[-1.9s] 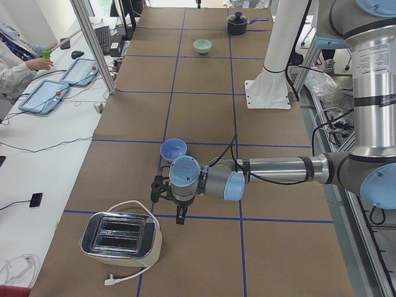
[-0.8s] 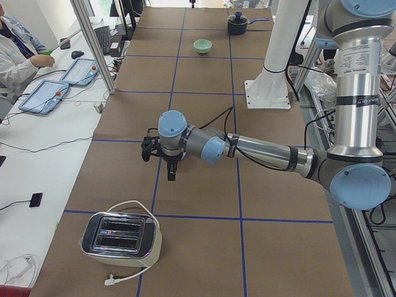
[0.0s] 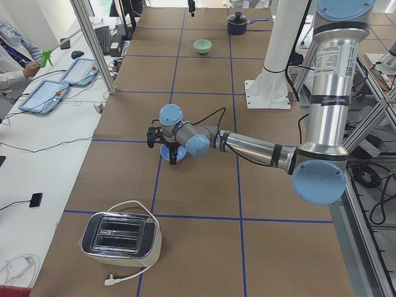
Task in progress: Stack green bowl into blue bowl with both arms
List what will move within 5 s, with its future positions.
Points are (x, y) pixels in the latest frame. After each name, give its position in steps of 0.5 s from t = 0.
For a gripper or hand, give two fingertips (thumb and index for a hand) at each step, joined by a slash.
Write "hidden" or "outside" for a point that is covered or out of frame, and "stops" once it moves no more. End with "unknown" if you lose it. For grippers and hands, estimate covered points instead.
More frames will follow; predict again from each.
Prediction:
blue bowl: (173, 150) (173, 150) (173, 150) (173, 150) (174, 150) (174, 150) (175, 150) (175, 147) (175, 144) (175, 136) (175, 128)
hand on the left: (36, 63)/(40, 67) (35, 57)/(40, 61) (34, 51)/(39, 55) (33, 45)/(39, 50) outside outside (11, 27)/(6, 17) outside outside outside outside
robot's left gripper: (174, 162)/(174, 146) (169, 168)/(170, 151) (171, 166)/(172, 150) (174, 165)/(175, 151) (175, 166)/(176, 154) (176, 165)/(177, 158) (177, 162)/(177, 160) (176, 157)/(176, 157) (175, 154)/(175, 154) (174, 151)/(174, 150) (173, 144)/(173, 143)
robot's right gripper: (192, 15)/(190, 11) (193, 26)/(190, 22) (196, 32)/(194, 28) (199, 38)/(196, 34) (201, 41)/(198, 37) (201, 43)/(198, 39) (201, 43)/(199, 41) (200, 43)/(199, 42) (199, 42)/(199, 42) stops

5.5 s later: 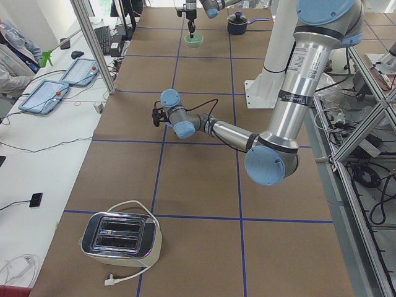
blue bowl: (175, 119) (183, 105) (191, 90) (194, 88) stops
green bowl: (194, 41) (187, 40) (180, 39) (179, 44) (180, 50) (184, 55) (189, 60) (192, 65) (195, 72) (196, 76) (196, 79)
robot's left gripper: (178, 128)/(178, 127) (187, 107)/(187, 107) (194, 97)/(194, 97) (196, 95)/(196, 94) (198, 96)/(198, 95) (198, 94)/(198, 94) (194, 98)/(193, 87) (187, 102)/(187, 89) (183, 106)/(183, 93) (183, 109)/(183, 96) (183, 110)/(183, 97)
robot's right gripper: (191, 36)/(190, 36) (183, 35)/(183, 34) (178, 34)/(178, 34) (178, 40)/(177, 40) (179, 45)/(179, 45) (181, 47)/(181, 47) (184, 51)/(184, 51) (190, 60)/(190, 60) (192, 67)/(192, 67) (192, 72)/(192, 72) (192, 75)/(192, 74)

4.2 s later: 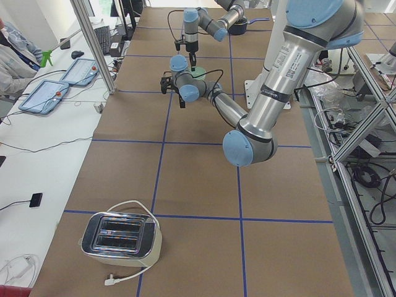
green bowl: (196, 75) (196, 77) (196, 80) (196, 82) stops
hand on the left: outside outside (31, 74)/(33, 77) outside outside outside outside (22, 50)/(27, 53) (27, 49)/(32, 51) (34, 47)/(39, 49) (41, 46)/(46, 46)
robot's left gripper: (183, 107)/(183, 94) (183, 109)/(183, 96) (184, 110)/(183, 97) (184, 111)/(183, 98) (183, 111)/(183, 97) (184, 110)/(183, 97) (178, 110)/(179, 96) (165, 127)/(168, 111) (160, 156)/(166, 138) (160, 190)/(168, 170) (168, 207)/(175, 186)
robot's right gripper: (192, 70)/(192, 70) (192, 73)/(192, 73) (192, 75)/(192, 74) (192, 75)/(192, 75) (192, 76)/(192, 75) (192, 77)/(191, 73) (183, 65)/(181, 59) (169, 40)/(169, 34) (170, 19)/(171, 13) (184, 15)/(184, 8) (191, 9)/(192, 2)

